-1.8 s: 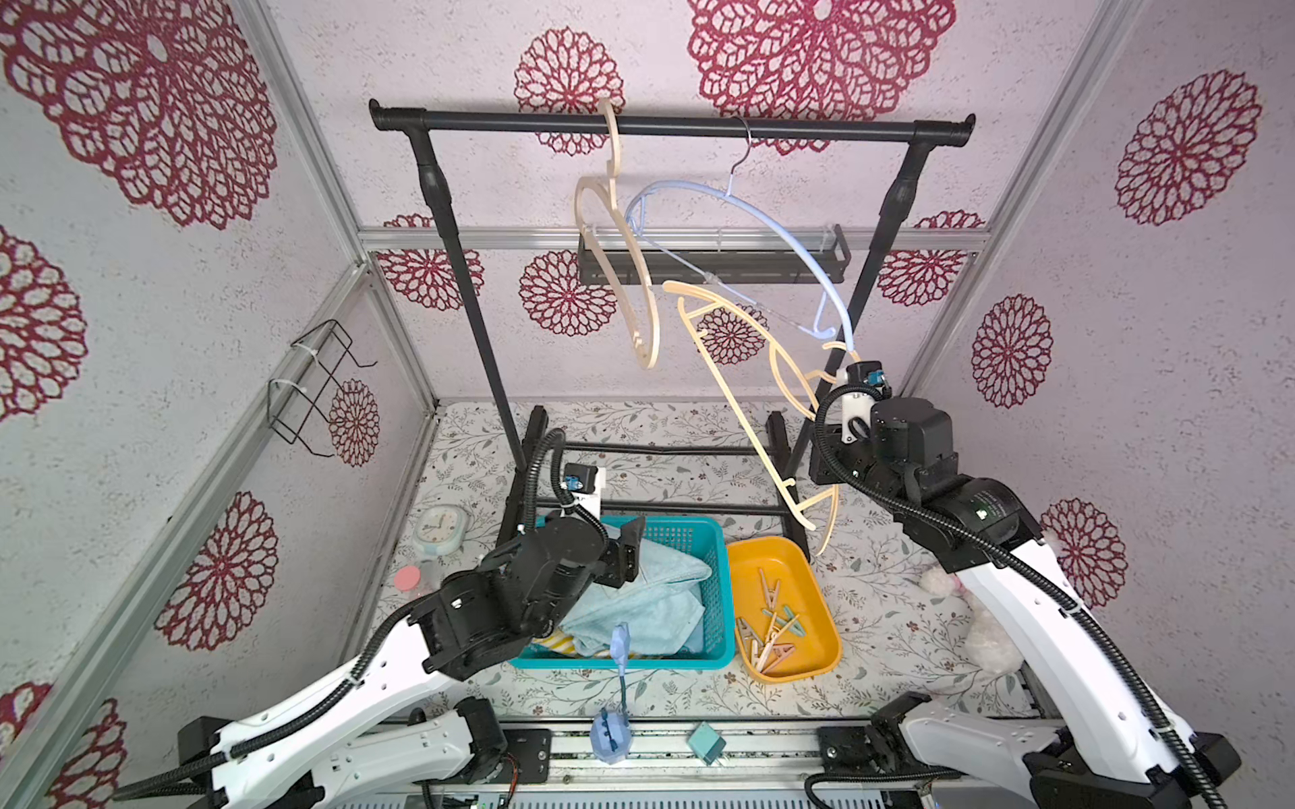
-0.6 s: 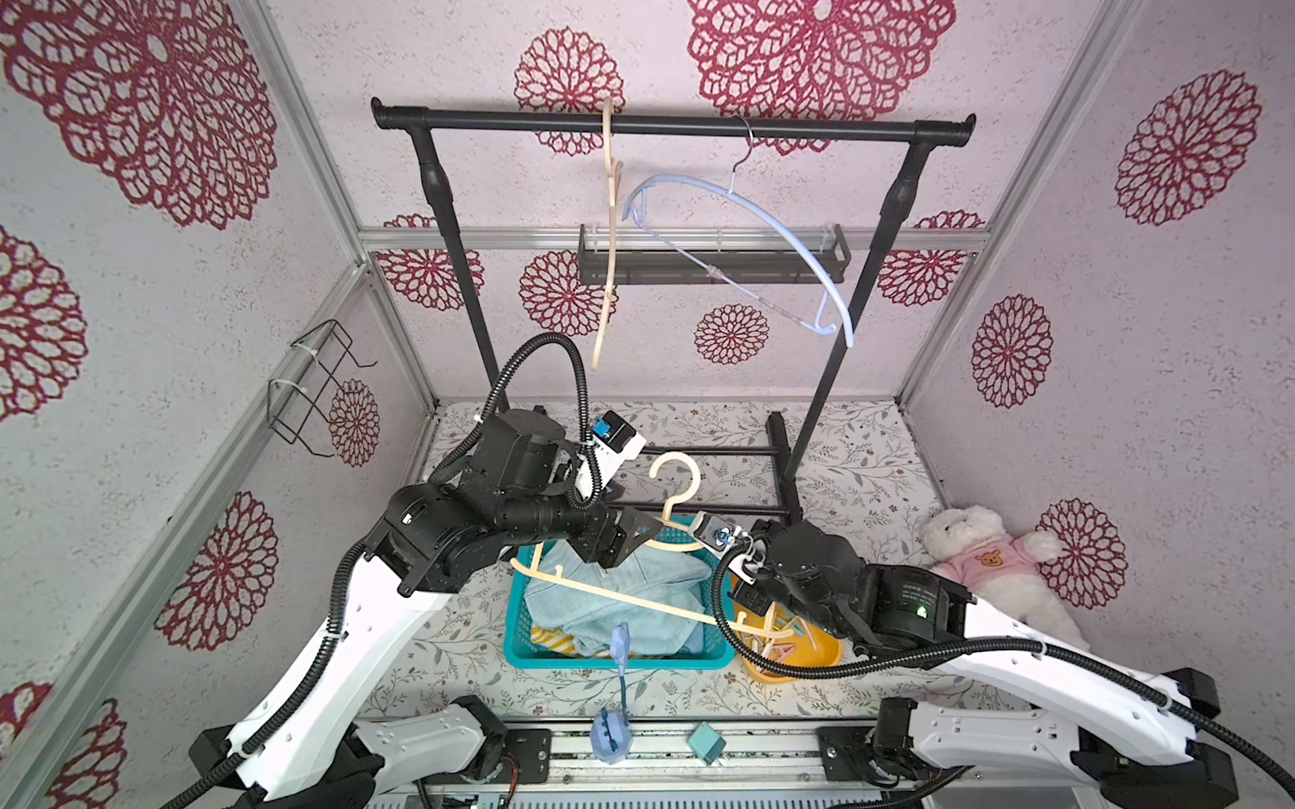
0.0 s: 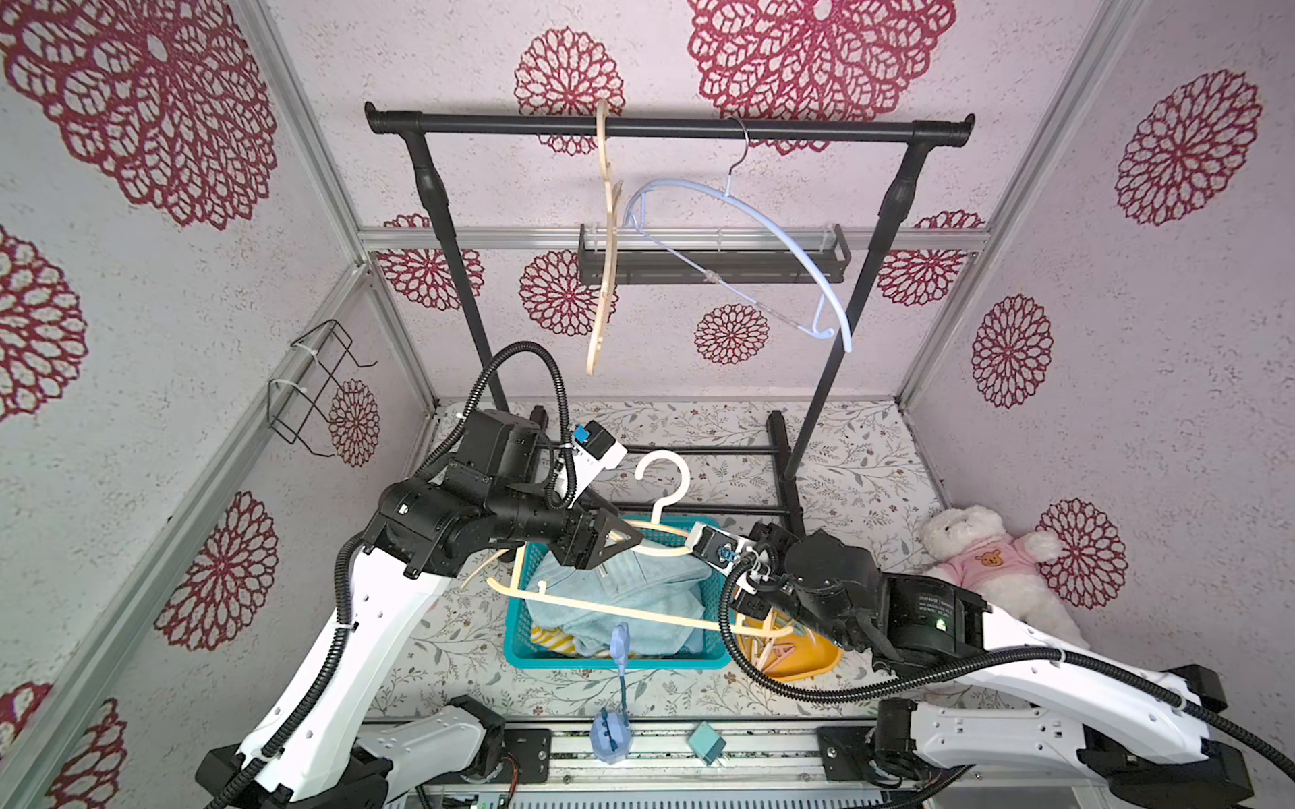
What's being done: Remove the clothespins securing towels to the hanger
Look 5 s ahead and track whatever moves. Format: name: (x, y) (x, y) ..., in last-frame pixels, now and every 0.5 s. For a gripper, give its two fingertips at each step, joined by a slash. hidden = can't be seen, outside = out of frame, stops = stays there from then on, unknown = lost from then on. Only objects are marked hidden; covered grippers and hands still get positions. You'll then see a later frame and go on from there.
cream plastic hanger: (637, 564) (633, 572) (624, 569) (626, 599) (639, 658) (639, 655) (640, 655) (639, 646) (632, 624) (629, 609) (626, 592)
robot's left gripper: (617, 515)/(639, 538) (624, 523)/(641, 547) (618, 524)/(636, 547) (602, 510)/(623, 529) (599, 518)/(601, 520) (592, 521)/(602, 527) (591, 521)/(602, 528) (589, 521)/(601, 528) (587, 518)/(599, 525) (588, 521)/(600, 528) (591, 524)/(607, 534)
robot's right gripper: (704, 544)/(707, 539) (707, 548)/(710, 542) (705, 551)/(708, 544) (714, 519)/(738, 487) (721, 518)/(747, 490) (712, 627)/(732, 600) (705, 665)/(722, 641) (704, 651)/(706, 648) (702, 625)/(704, 623) (698, 612)/(700, 609) (693, 596)/(695, 593)

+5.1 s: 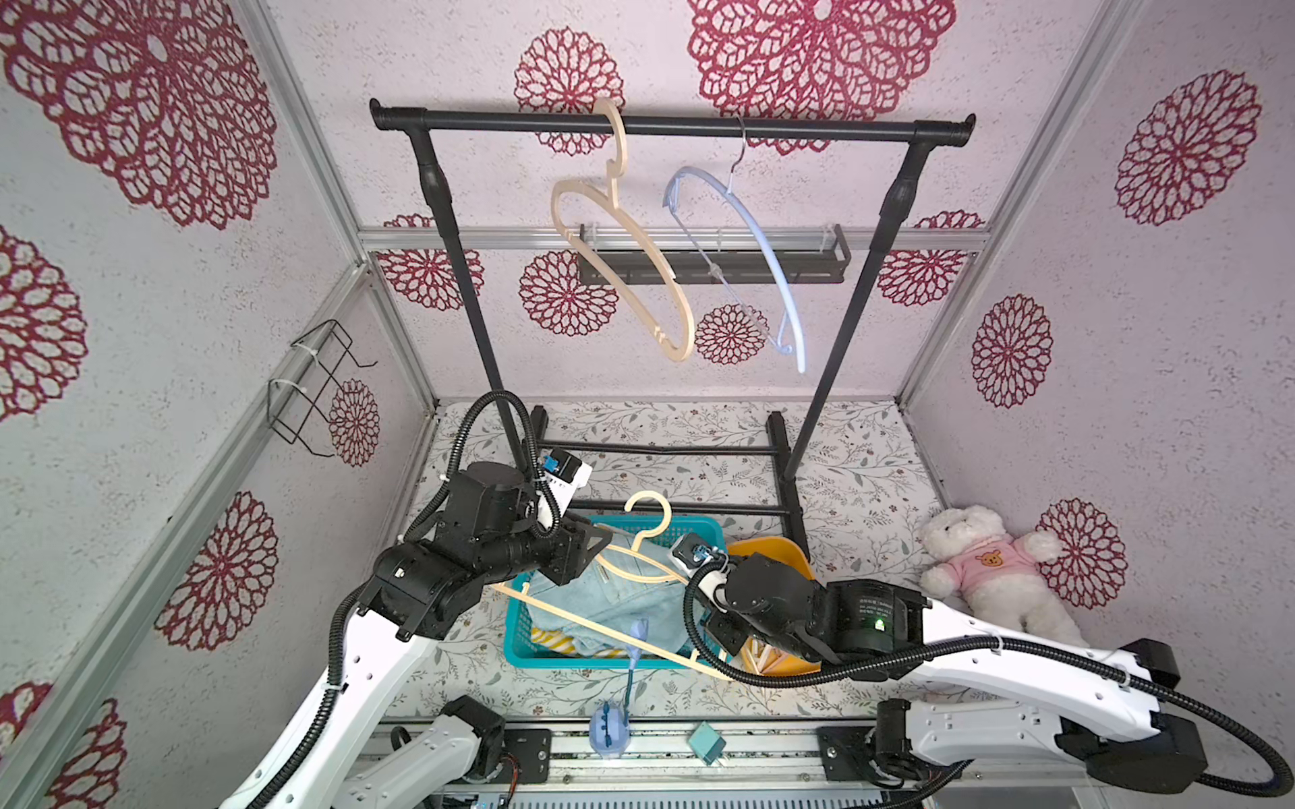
cream plastic hanger: (625, 589) (623, 572) (597, 576) (591, 576) (597, 570) (602, 568) (606, 569) (634, 540) stops
robot's left gripper: (591, 525)/(611, 538) (591, 516)/(622, 542) (613, 524)/(637, 548) (620, 530)/(639, 552) (609, 526)/(634, 549) (574, 528)/(595, 547) (559, 507)/(590, 526) (541, 484)/(543, 484) (543, 523)/(557, 504) (554, 510)/(572, 486) (561, 507)/(580, 483)
robot's right gripper: (690, 589)/(693, 586) (693, 572)/(695, 568) (676, 564)/(678, 560) (677, 557)/(679, 553) (677, 556)/(679, 553) (683, 560)/(685, 556) (684, 554)/(686, 550) (697, 531)/(699, 528) (675, 527)/(676, 526) (697, 505)/(716, 485) (692, 534)/(712, 515)

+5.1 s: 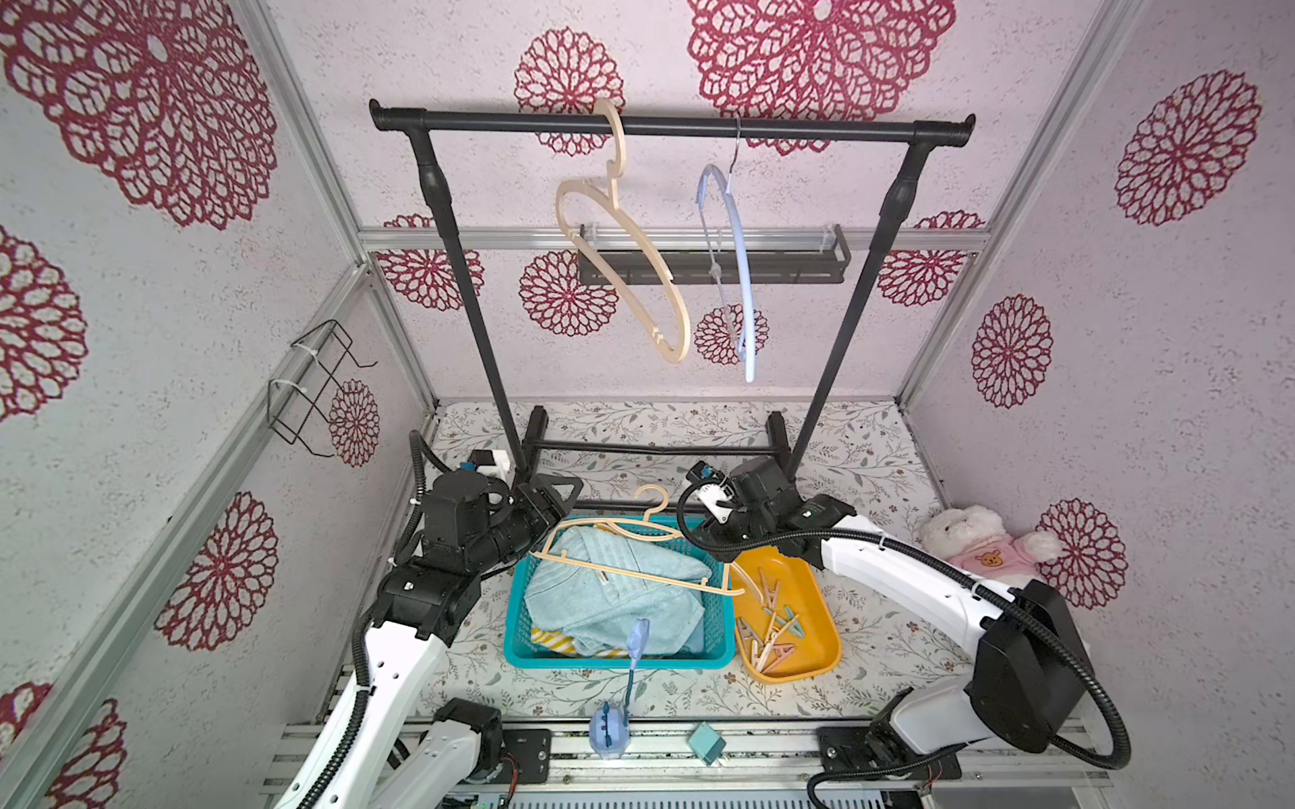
cream plastic hanger: (641, 544) (641, 544) (632, 541) (618, 525) (610, 525) (604, 528) (603, 523) (603, 512) (605, 508) (623, 488) (712, 455)
robot's left gripper: (561, 506)/(581, 483) (563, 510)/(583, 486) (562, 510)/(582, 487) (571, 519)/(591, 489) (555, 503)/(568, 473) (563, 468)/(564, 463) (557, 472)/(559, 468) (564, 450)/(565, 446) (569, 450)/(571, 445) (557, 462)/(572, 428) (530, 478)/(569, 450)
robot's right gripper: (692, 538)/(709, 521) (686, 551)/(697, 540) (685, 550)/(687, 548) (677, 530)/(679, 527) (669, 537)/(671, 534) (663, 540)/(666, 537) (689, 539)/(720, 507) (682, 592)/(703, 562) (663, 572)/(676, 551) (683, 553)/(689, 546) (774, 537)/(783, 533)

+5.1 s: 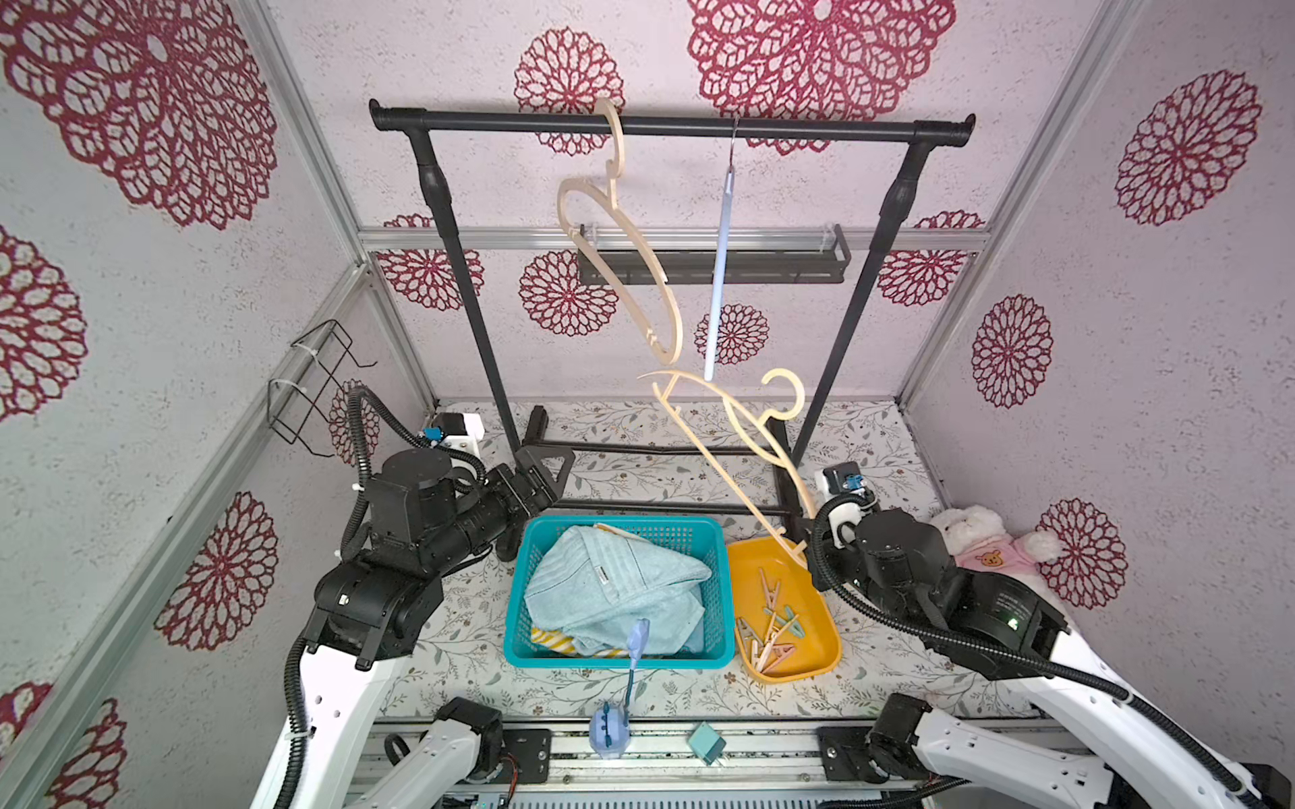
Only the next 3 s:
cream plastic hanger: (741, 445) (796, 301) (810, 259) (825, 217) (844, 231) (854, 237) (862, 243)
robot's left gripper: (529, 481)/(570, 453) (529, 480)/(570, 453) (532, 476)/(574, 451) (534, 478)/(577, 454) (477, 492)/(531, 469) (444, 544)/(501, 529) (443, 522)/(495, 509)
robot's right gripper: (799, 523)/(809, 519) (839, 391)/(854, 389) (870, 293)/(885, 292) (852, 302)/(866, 300) (805, 402)/(873, 393) (823, 540)/(879, 540) (843, 523)/(896, 533)

